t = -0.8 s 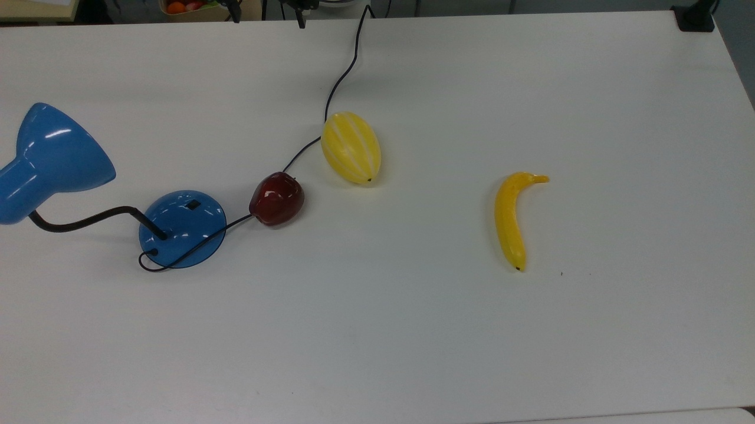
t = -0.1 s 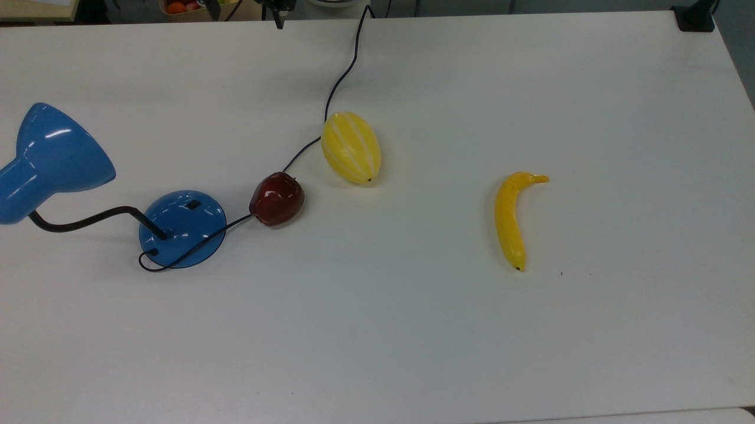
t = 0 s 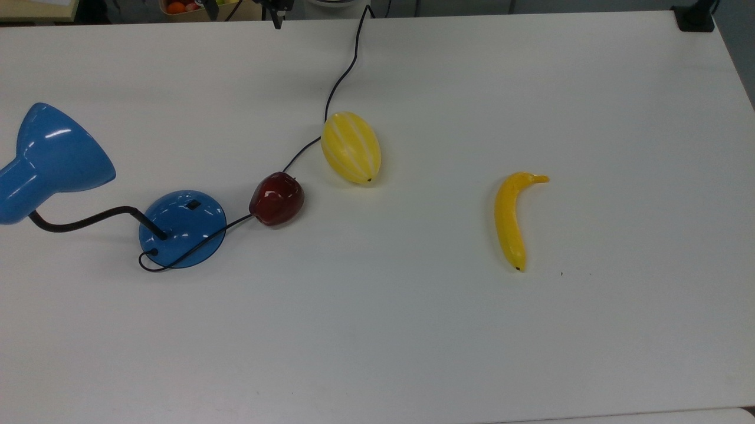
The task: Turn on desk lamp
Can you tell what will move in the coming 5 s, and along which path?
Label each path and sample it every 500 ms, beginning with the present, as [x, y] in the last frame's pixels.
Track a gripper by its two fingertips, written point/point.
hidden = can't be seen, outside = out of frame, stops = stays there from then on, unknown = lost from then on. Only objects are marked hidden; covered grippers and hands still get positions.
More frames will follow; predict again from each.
gripper: [218, 17]/[276, 24] [217, 41]/[254, 46] [209, 106]/[209, 107] [178, 162]/[179, 162] [179, 178]/[180, 178] [183, 194]/[183, 194] [189, 199]/[189, 200] [191, 207]/[191, 207] [192, 207]/[192, 208] [185, 200]/[186, 200] [198, 134]/[198, 135]

